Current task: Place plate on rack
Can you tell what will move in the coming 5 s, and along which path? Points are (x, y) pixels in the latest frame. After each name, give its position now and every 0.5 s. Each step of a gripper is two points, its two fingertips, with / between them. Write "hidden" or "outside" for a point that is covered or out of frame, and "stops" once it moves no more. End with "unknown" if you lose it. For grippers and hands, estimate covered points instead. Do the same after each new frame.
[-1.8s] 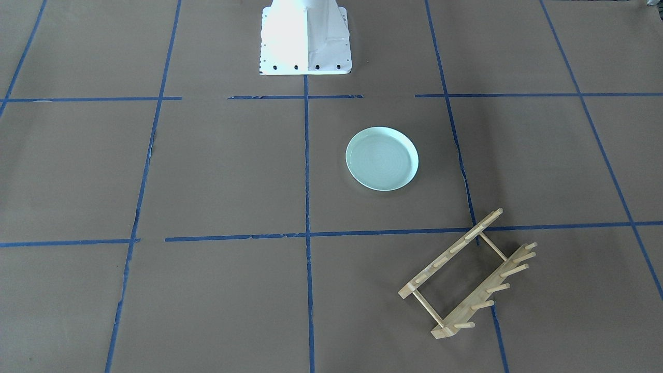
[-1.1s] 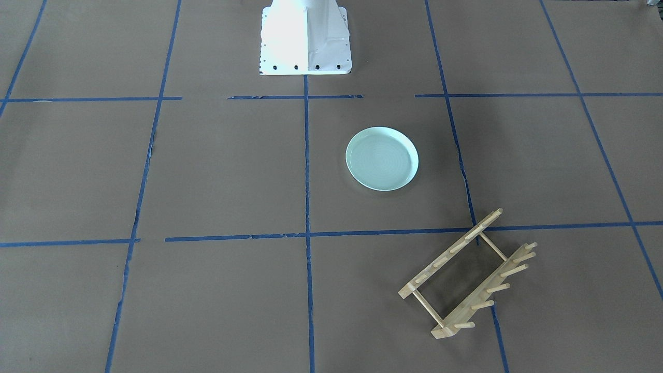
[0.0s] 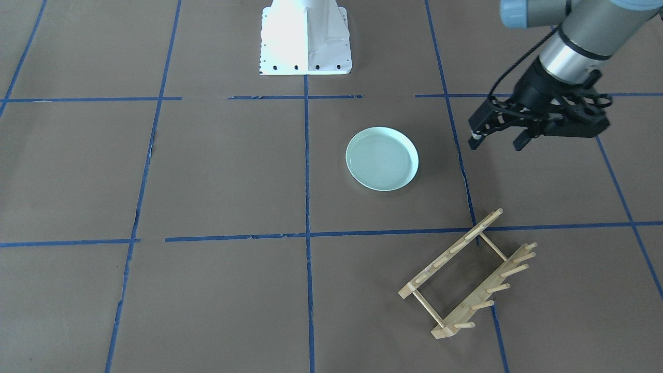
robot's left gripper: (513, 148)/(472, 146) (426, 142)/(385, 141) (383, 146)/(346, 149) (374, 150)/(339, 152) (370, 154)/(337, 156) (367, 158)/(336, 160) (360, 159)/(341, 160) (356, 158)/(342, 159) (352, 156)/(340, 157) (347, 155)/(344, 155) (356, 144)/(355, 144)

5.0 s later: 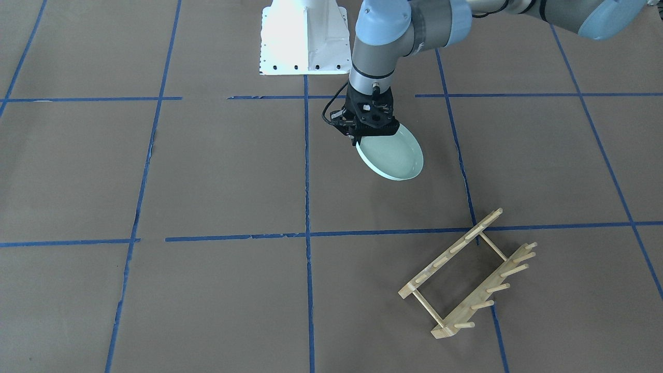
pale green plate: (390, 150) (446, 148) (497, 149) (497, 179) (500, 212) (514, 255) (497, 270) (489, 282) (489, 289) (479, 287) (472, 286)
robot's left gripper: (357, 144)/(356, 144) (409, 134)/(407, 134) (456, 127)/(454, 127) (475, 151)/(473, 150) (487, 190)/(487, 189) (513, 234)/(513, 234) (492, 252)/(492, 252) (487, 266)/(487, 266) (485, 274)/(485, 273) (472, 272)/(472, 272) (467, 273)/(466, 273)

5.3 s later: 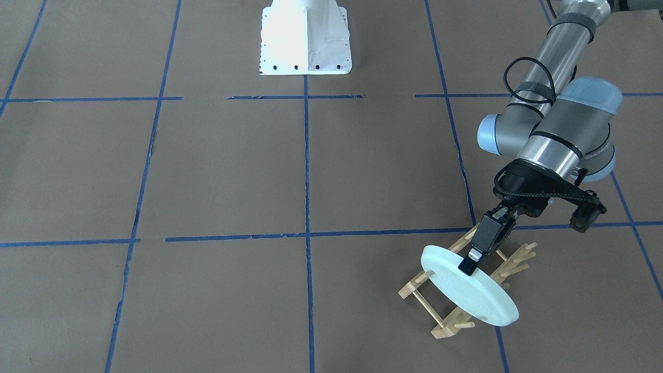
robot's left gripper: (464, 273)/(463, 273) (464, 274)/(461, 273) (477, 269)/(463, 263) (512, 249)/(487, 239) (567, 217)/(525, 205) (645, 213)/(589, 203) outside/(644, 181) outside outside outside outside

